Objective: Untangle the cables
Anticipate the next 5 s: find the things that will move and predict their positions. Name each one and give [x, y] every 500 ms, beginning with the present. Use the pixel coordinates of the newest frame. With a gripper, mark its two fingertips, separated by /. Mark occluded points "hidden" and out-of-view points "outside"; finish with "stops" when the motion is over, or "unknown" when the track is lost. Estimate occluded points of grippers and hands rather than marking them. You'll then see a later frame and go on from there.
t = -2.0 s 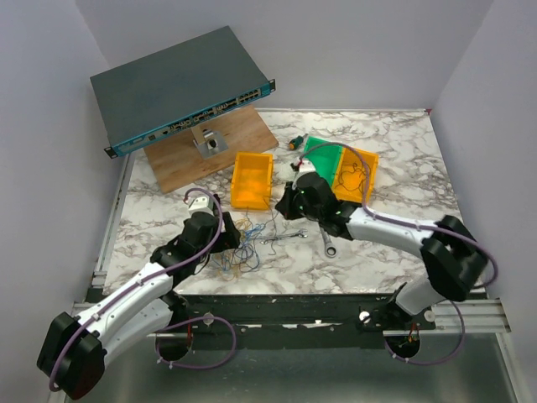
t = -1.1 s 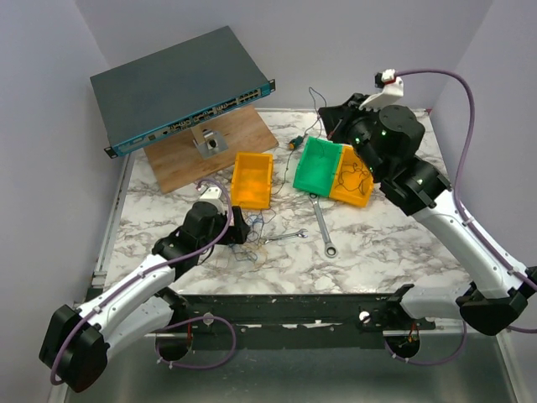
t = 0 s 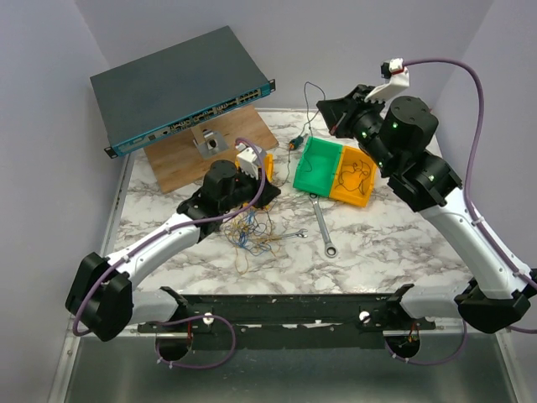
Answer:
thin black cable: [300, 145] [276, 167] [283, 178] [288, 192] [277, 204] [273, 207] [273, 206] [268, 201] [249, 189] [241, 183] [237, 181]
thin black cable: [253, 231] [263, 231] [274, 237] [276, 238] [276, 238] [276, 238] [276, 238] [276, 239] [276, 241] [277, 242] [279, 245]
blue cable bundle: [250, 232] [263, 230] [274, 238] [276, 239] [276, 239] [276, 239] [276, 239] [276, 240] [276, 243] [278, 243] [282, 247]
yellow cable bundle: [250, 238] [263, 236] [275, 247] [277, 249] stops
robot's left gripper: [279, 189]/[281, 190] [267, 159]/[267, 159] [268, 193]/[268, 193] [275, 187]/[275, 187] [273, 180]/[273, 180] [269, 176]/[269, 176] [270, 178]/[270, 178] [270, 178]/[270, 178] [233, 155]/[233, 155] [231, 148]/[231, 148] [229, 147]/[229, 147]
robot's right gripper: [320, 102]/[320, 102] [320, 152]/[321, 152] [321, 162]/[321, 162] [311, 175]/[311, 175] [296, 188]/[309, 185] [284, 208]/[295, 201] [273, 202]/[281, 194] [276, 196]/[276, 196] [298, 242]/[298, 242] [286, 219]/[303, 211] [248, 239]/[259, 223]

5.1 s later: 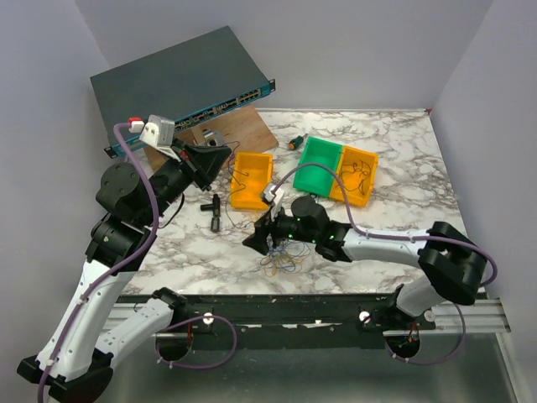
thin black cable: [237, 181] [237, 181] [236, 181] [236, 181] [241, 177] [290, 160] [335, 148] [347, 158] [349, 168] [346, 170] [347, 173]
robot's left gripper: [229, 147]/[229, 147] [229, 149]/[229, 149] [229, 150]/[229, 150] [229, 150]/[229, 150] [231, 149]/[231, 149] [261, 146]/[261, 146] [326, 144]/[326, 144] [356, 150]/[356, 150] [353, 166]/[353, 166] [340, 173]/[340, 173] [340, 157]/[340, 157]
robot's right gripper: [243, 241]/[254, 224] [236, 222]/[237, 220] [232, 220]/[243, 206] [227, 227]/[235, 215] [237, 213]/[237, 213] [286, 151]/[286, 151] [347, 133]/[347, 133] [347, 147]/[347, 147] [354, 157]/[354, 157] [350, 163]/[350, 163] [344, 165]/[347, 167]

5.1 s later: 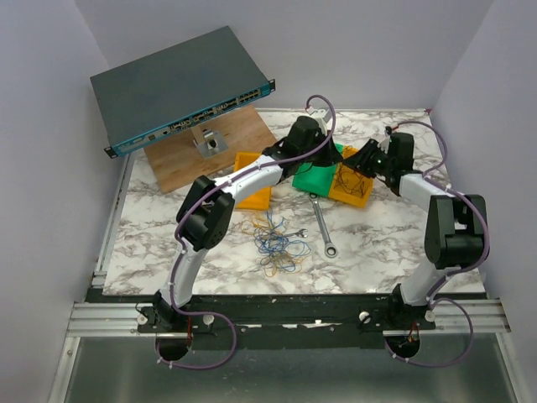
robot's left gripper: [340, 157]/[340, 157] [352, 153]/[352, 153] [346, 168]/[351, 169] [340, 155]/[357, 157] [311, 170]/[329, 174] [282, 191]/[299, 196] [257, 205]/[278, 210] [248, 220]/[268, 224] [229, 224]/[247, 224] [227, 226]/[244, 225] [231, 229]/[247, 229]
robot's right gripper: [344, 161]/[349, 165] [360, 145]/[373, 153] [371, 145]/[385, 155] [361, 152]/[375, 162] [348, 154]/[357, 160] [355, 165]/[355, 165] [347, 168]/[355, 172] [323, 173]/[341, 174] [269, 234]/[279, 226] [270, 234]/[272, 231] [268, 221]/[268, 221]

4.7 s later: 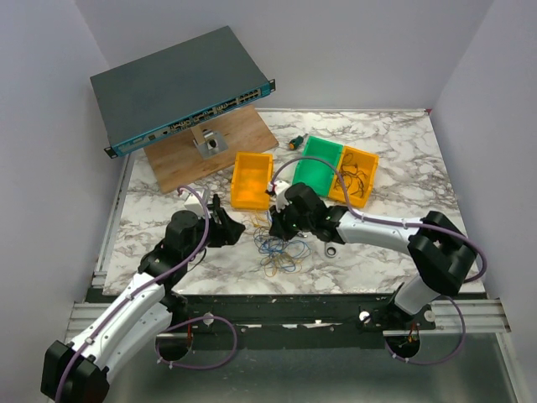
thin black cable: [277, 243] [270, 229] [272, 210] [284, 199] [325, 172] [338, 172] [290, 220] [283, 242] [285, 243] [285, 242] [285, 239]
blue cable bundle: [279, 244] [280, 243] [281, 242] [282, 244] [284, 242] [277, 238] [270, 238] stops
yellow cable bundle: [277, 249] [277, 249] [281, 253] [282, 254] [284, 249] [279, 245] [270, 244] stops
robot's left gripper: [227, 226]/[244, 225] [238, 228]/[253, 230] [265, 236]/[277, 241] [276, 224]/[284, 227] [276, 239]/[278, 240] [261, 229]/[262, 229] [256, 225]/[257, 226] stops
robot's right gripper: [270, 232]/[270, 232] [265, 206]/[265, 206] [272, 179]/[272, 179] [285, 163]/[286, 163] [358, 119]/[359, 119] [383, 122]/[383, 122] [306, 202]/[306, 202] [289, 245]/[289, 245] [273, 233]/[273, 233] [267, 228]/[269, 230] [262, 224]/[262, 225]

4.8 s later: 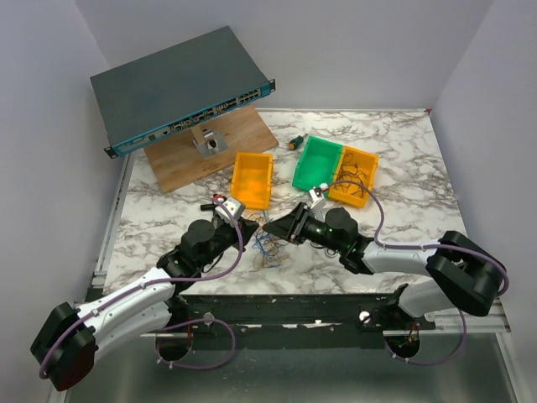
thin black cable: [285, 240] [284, 237] [296, 215] [309, 193] [312, 198] [294, 213] [285, 217] [306, 203] [339, 186] [344, 182] [348, 182]
blue cable bundle: [268, 241] [268, 241] [271, 235] [275, 229] [284, 226] [288, 229] [286, 232] [279, 229] [269, 227] stops
yellow cable bundle: [267, 243] [266, 240] [274, 229] [282, 217] [282, 218] [275, 222] [267, 220] [263, 222] [259, 223] stops
robot's left gripper: [258, 223]/[259, 223] [254, 221]/[262, 227] [265, 227]/[265, 227] [250, 222]/[250, 222] [241, 217]/[250, 221] [259, 222]/[271, 238] [268, 229]/[270, 232] [251, 219]/[251, 219] [216, 210]/[216, 210] [222, 214]/[222, 214] [239, 218]/[239, 218]
robot's right gripper: [264, 226]/[266, 228] [262, 223]/[262, 223] [271, 211]/[271, 211] [314, 182]/[314, 182] [338, 183]/[338, 183] [279, 206]/[279, 206] [258, 215]/[258, 215] [298, 194]/[298, 194] [353, 186]/[353, 186] [357, 161]/[357, 161] [346, 142]/[346, 142]

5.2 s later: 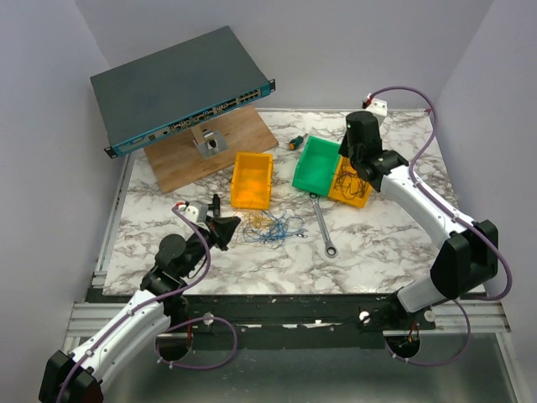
robot's right gripper: [348, 141]/[349, 141] [355, 165]/[355, 165] [349, 169]/[357, 171] [358, 164]/[375, 172] [372, 205]/[386, 214] [368, 210]/[379, 217] [372, 205]/[372, 205] [364, 177]/[364, 177] [353, 185]/[353, 185] [353, 171]/[363, 177] [346, 163]/[361, 169]

